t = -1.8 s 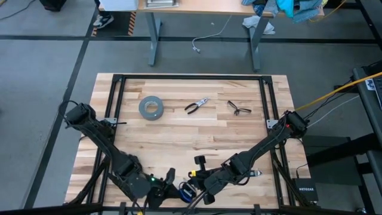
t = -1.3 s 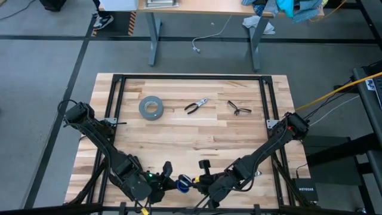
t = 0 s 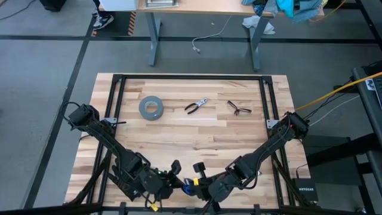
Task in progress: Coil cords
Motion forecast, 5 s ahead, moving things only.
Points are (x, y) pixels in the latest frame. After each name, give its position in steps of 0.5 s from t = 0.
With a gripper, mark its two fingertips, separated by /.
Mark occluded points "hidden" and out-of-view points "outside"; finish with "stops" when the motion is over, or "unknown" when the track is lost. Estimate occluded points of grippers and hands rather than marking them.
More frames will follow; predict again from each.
blue cable: (187, 188) (186, 191) (186, 199) (187, 201) (187, 198) (184, 189) (182, 183) (181, 185) (184, 188) (184, 189) (180, 189)
black cable spool: (189, 188) (186, 191) (187, 199) (189, 200) (189, 198) (185, 191) (182, 186) (182, 186) (185, 188) (186, 189) (182, 191)
robot's left gripper: (184, 186)/(184, 186) (180, 188)/(180, 188) (182, 198)/(182, 198) (185, 200)/(185, 200) (187, 197)/(187, 197) (183, 189)/(183, 189) (178, 183)/(178, 183) (178, 183)/(178, 183) (183, 184)/(183, 184) (184, 185)/(184, 185) (180, 187)/(180, 187)
robot's right gripper: (189, 192)/(189, 192) (192, 192)/(192, 192) (189, 190)/(189, 190) (187, 186)/(187, 185) (188, 183)/(188, 182) (193, 184)/(193, 184) (198, 187)/(197, 182) (188, 181)/(188, 173) (186, 179)/(185, 170) (176, 187)/(174, 177) (173, 186)/(172, 179)

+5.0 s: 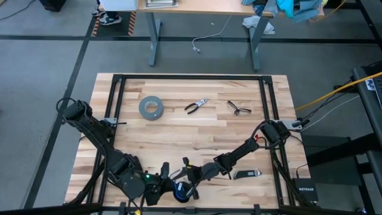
blue cable: (180, 189) (181, 188) (181, 188) (181, 188) (180, 189) (179, 189) (178, 189) (175, 187) (173, 185) (175, 182) (176, 187)
black cable spool: (182, 191) (183, 189) (184, 189) (183, 189) (182, 190) (181, 190) (180, 189) (176, 187) (172, 185) (173, 182) (174, 188)
robot's left gripper: (180, 187)/(180, 187) (182, 185)/(182, 185) (182, 185)/(182, 185) (182, 185)/(182, 185) (181, 186)/(181, 186) (180, 186)/(180, 186) (180, 186)/(180, 186) (173, 185)/(173, 185) (167, 185)/(167, 185) (170, 181)/(170, 181) (171, 190)/(171, 190)
robot's right gripper: (173, 186)/(172, 179) (173, 186)/(171, 178) (172, 186)/(171, 180) (170, 188)/(168, 182) (169, 189)/(167, 184) (169, 189)/(168, 184) (169, 187)/(169, 186) (180, 186)/(180, 186) (190, 185)/(190, 184) (192, 192)/(191, 192) (194, 191)/(194, 191)

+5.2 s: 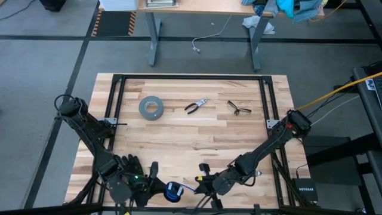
blue cable: (175, 191) (178, 188) (186, 190) (188, 193) (189, 196) (187, 196) (186, 199) (184, 205) (181, 210) (181, 210) (182, 201)
black cable spool: (174, 192) (175, 185) (185, 189) (188, 193) (189, 196) (189, 196) (188, 200) (185, 207) (182, 211) (182, 211) (183, 201)
robot's left gripper: (171, 189)/(171, 189) (171, 182)/(171, 182) (180, 189)/(180, 189) (184, 188)/(184, 188) (185, 195)/(185, 195) (186, 195)/(186, 195) (185, 199)/(185, 199) (182, 206)/(182, 206) (178, 214)/(178, 214) (181, 211)/(181, 211) (183, 197)/(183, 197)
robot's right gripper: (195, 193)/(195, 193) (204, 207)/(204, 207) (195, 201)/(195, 201) (198, 203)/(198, 203) (191, 193)/(191, 193) (187, 187)/(187, 186) (188, 184)/(188, 183) (192, 191)/(192, 191) (192, 202)/(192, 202) (192, 202)/(191, 202) (193, 199)/(192, 198)

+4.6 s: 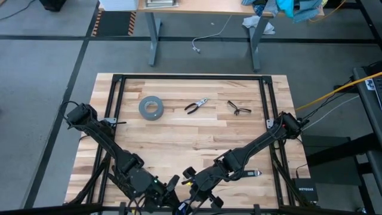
blue cable: (181, 210) (182, 199) (181, 191) (181, 189) (181, 186) (178, 183) (178, 186) (171, 204) (165, 208) (167, 208) (173, 207)
black cable spool: (182, 210) (184, 199) (183, 189) (183, 188) (183, 185) (181, 183) (180, 187) (175, 208) (168, 214) (169, 214) (173, 214)
robot's left gripper: (182, 210)/(182, 210) (182, 195)/(182, 195) (181, 185)/(181, 185) (181, 183)/(181, 183) (181, 181)/(181, 181) (180, 179)/(180, 179) (178, 183)/(178, 183) (174, 205)/(174, 205) outside outside outside
robot's right gripper: (192, 202)/(192, 202) (194, 198)/(193, 197) (194, 195)/(194, 194) (194, 195)/(193, 194) (193, 195)/(192, 193) (190, 191)/(190, 191) (204, 195)/(204, 194) (194, 182)/(193, 178) (182, 194)/(179, 187) (181, 197)/(178, 191) (184, 193)/(182, 187)

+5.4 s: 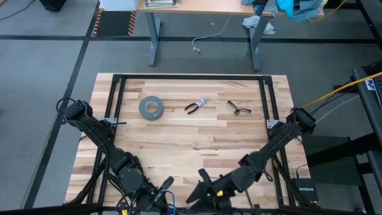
blue cable: (172, 207) (177, 205) (178, 207) (179, 208) (181, 210) (180, 209) (182, 207) (185, 209) (185, 210) (183, 209) (181, 209)
black cable spool: (172, 214) (175, 211) (174, 212) (174, 213) (173, 214) (175, 214) (180, 211) (183, 210) (183, 210) (181, 212) (179, 213)
robot's left gripper: outside (174, 214)/(174, 214) (173, 214)/(173, 214) outside outside outside (175, 212)/(175, 212) (181, 210)/(181, 210) (182, 209)/(182, 209) (183, 208)/(183, 208) outside
robot's right gripper: (190, 209)/(186, 202) (185, 206)/(181, 199) (180, 200)/(177, 194) (179, 197)/(179, 196) (183, 197)/(183, 197) (181, 198)/(181, 198) (184, 193)/(184, 193) (192, 199)/(192, 199) (193, 198)/(193, 198) (185, 193)/(185, 193) (182, 189)/(182, 189)

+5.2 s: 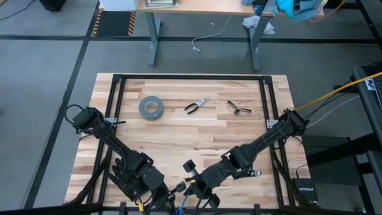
blue cable: (180, 209) (177, 206) (175, 202) (173, 200) (176, 199) (179, 199) (181, 200) (182, 201) (184, 202) (182, 204) (180, 206)
black cable spool: (178, 214) (176, 214) (175, 213) (174, 213) (174, 213) (177, 212) (180, 211) (182, 210) (185, 208) (183, 208) (181, 209)
robot's left gripper: outside outside outside outside outside outside outside (184, 214)/(184, 214) (185, 214)/(185, 214) outside (185, 214)/(185, 214)
robot's right gripper: (183, 193)/(183, 193) (184, 197)/(183, 197) (173, 176)/(173, 176) (176, 169)/(176, 169) (181, 168)/(181, 168) (186, 166)/(186, 166) (188, 169)/(188, 169) (190, 173)/(190, 173) (188, 179)/(188, 179) (184, 187)/(184, 187) (184, 195)/(184, 195)

